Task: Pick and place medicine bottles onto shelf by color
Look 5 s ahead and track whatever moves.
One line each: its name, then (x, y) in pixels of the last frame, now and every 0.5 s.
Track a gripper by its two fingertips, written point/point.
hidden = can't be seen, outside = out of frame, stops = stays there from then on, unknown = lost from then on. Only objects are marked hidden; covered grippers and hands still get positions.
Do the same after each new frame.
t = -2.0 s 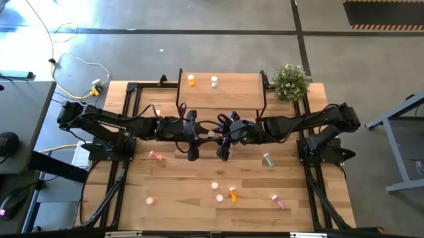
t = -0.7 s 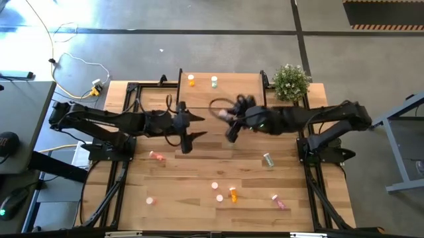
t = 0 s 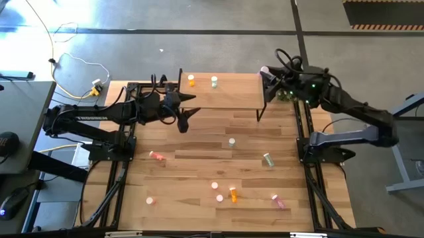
pink medicine bottle: (264, 73) (246, 81) (239, 83) (236, 82) stops
robot's left gripper: (196, 97)/(201, 108) (195, 92)/(200, 102) (192, 87)/(198, 97) (191, 85)/(197, 95) (191, 85)/(197, 95) (191, 85)/(197, 95) (191, 85)/(197, 95) (191, 85)/(197, 95) (189, 86)/(195, 96) (181, 99)/(185, 108) (173, 132)/(176, 142)
robot's right gripper: (261, 72)/(264, 69) (243, 81)/(246, 78) (237, 83)/(239, 80) (233, 82)/(235, 79) (234, 84)/(236, 80) (232, 80)/(235, 77) (232, 82)/(234, 79) (231, 83)/(235, 78) (233, 74)/(238, 68) (238, 78)/(243, 72) (236, 90)/(242, 85)

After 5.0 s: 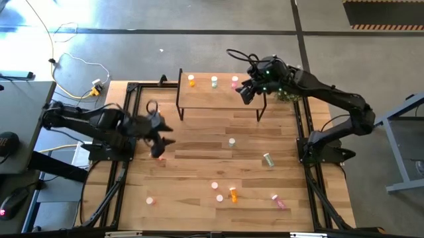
red medicine bottle: (151, 201) (151, 201) (151, 201) (151, 201) (151, 201) (151, 201) (151, 201) (151, 201) (158, 196) (174, 181) (192, 161)
robot's left gripper: (173, 132)/(176, 142) (159, 164)/(159, 174) (144, 186)/(144, 196) (139, 196)/(141, 207) (145, 199)/(147, 209) (149, 197)/(153, 207) (152, 196)/(155, 205) (153, 200)/(154, 204) (159, 199)/(160, 204) (183, 180)/(184, 185) (199, 159)/(199, 164)
robot's right gripper: (236, 90)/(242, 85) (235, 98)/(240, 93) (237, 104)/(242, 99) (238, 105)/(243, 100) (238, 105)/(243, 99) (238, 105)/(243, 99) (237, 105)/(242, 99) (237, 105)/(242, 99) (233, 113)/(236, 106) (230, 127)/(231, 119) (219, 132)/(220, 124)

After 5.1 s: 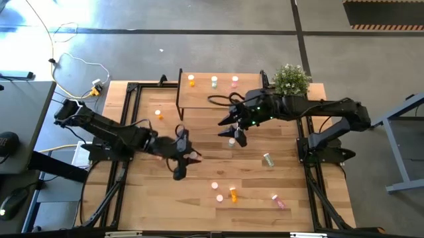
red medicine bottle: (196, 157) (200, 145) (202, 138) (201, 137) stops
robot's left gripper: (201, 156)/(201, 161) (206, 143)/(206, 148) (207, 138)/(206, 143) (206, 138)/(206, 142) (206, 137)/(206, 142) stops
robot's right gripper: (218, 134)/(219, 125) (214, 135)/(213, 126) (204, 138)/(203, 128) (202, 139)/(201, 129) (199, 139)/(199, 131) (199, 137)/(199, 132) (200, 136)/(200, 132) (199, 135)/(199, 131) (200, 133)/(200, 129) (200, 133)/(201, 130) (208, 128)/(209, 121)

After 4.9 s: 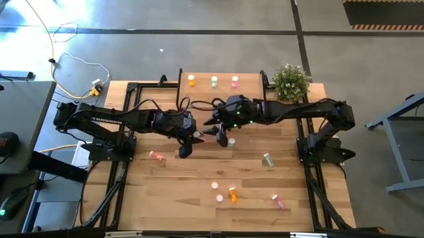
red medicine bottle: (199, 136) (201, 131) (202, 128) (202, 127) (202, 124) (202, 125) (203, 124) (204, 123) (205, 121) stops
robot's left gripper: (203, 137)/(204, 141) (206, 131)/(206, 134) (208, 128)/(208, 132) (208, 126)/(209, 130) (208, 125)/(209, 129) (209, 125)/(210, 128) (209, 124)/(210, 128) (210, 123)/(210, 127) (209, 122)/(210, 126) (209, 118)/(210, 122) (210, 118)/(211, 122)
robot's right gripper: (204, 132)/(205, 125) (209, 127)/(212, 121) (210, 128)/(212, 123) (212, 129)/(214, 124) (213, 126)/(216, 120) (212, 127)/(214, 122) (211, 128)/(213, 123) (210, 129)/(212, 123) (213, 128)/(215, 123) (214, 114)/(217, 106) (207, 121)/(208, 111)

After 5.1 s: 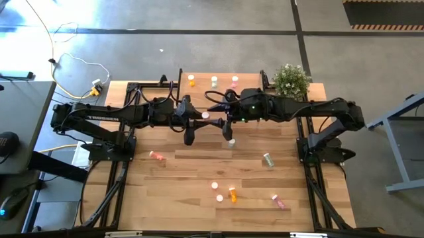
red medicine bottle: (205, 118) (205, 118) (205, 118) (225, 96) (242, 79) (250, 82) (255, 83) stops
robot's left gripper: (210, 118)/(211, 122) (210, 118)/(211, 122) (210, 117)/(211, 122) (209, 114)/(210, 123) (203, 101)/(207, 110) (201, 93)/(205, 102) stops
robot's right gripper: (206, 121)/(208, 110) (203, 121)/(204, 113) (203, 120)/(204, 115) (208, 108)/(210, 104) (246, 72)/(250, 68) (252, 79)/(255, 77) (250, 83)/(253, 80) (251, 81)/(254, 79) (250, 83)/(252, 80) (250, 82)/(253, 80) (250, 81)/(255, 78)

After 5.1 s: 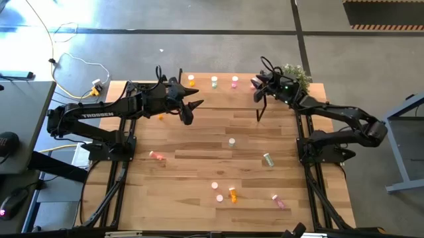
green medicine bottle: (232, 143) (232, 143) (232, 143) (232, 143) (232, 143) (232, 143) (231, 143) (231, 142) (213, 120) (215, 89) (215, 92)
robot's left gripper: (199, 91)/(204, 100) (194, 91)/(199, 100) (190, 93)/(195, 102) (190, 97)/(194, 106) (190, 98)/(194, 107) (190, 98)/(194, 107) (190, 99)/(194, 108) (190, 99)/(194, 108) (189, 96)/(193, 105) stops
robot's right gripper: (251, 80)/(256, 77) (251, 84)/(254, 80) (255, 121)/(259, 116) (249, 144)/(253, 140) (236, 143)/(239, 136) (231, 144)/(235, 137) (229, 144)/(232, 139) (228, 143)/(230, 139) (211, 120)/(213, 117) (214, 91)/(216, 88) (214, 88)/(215, 85)

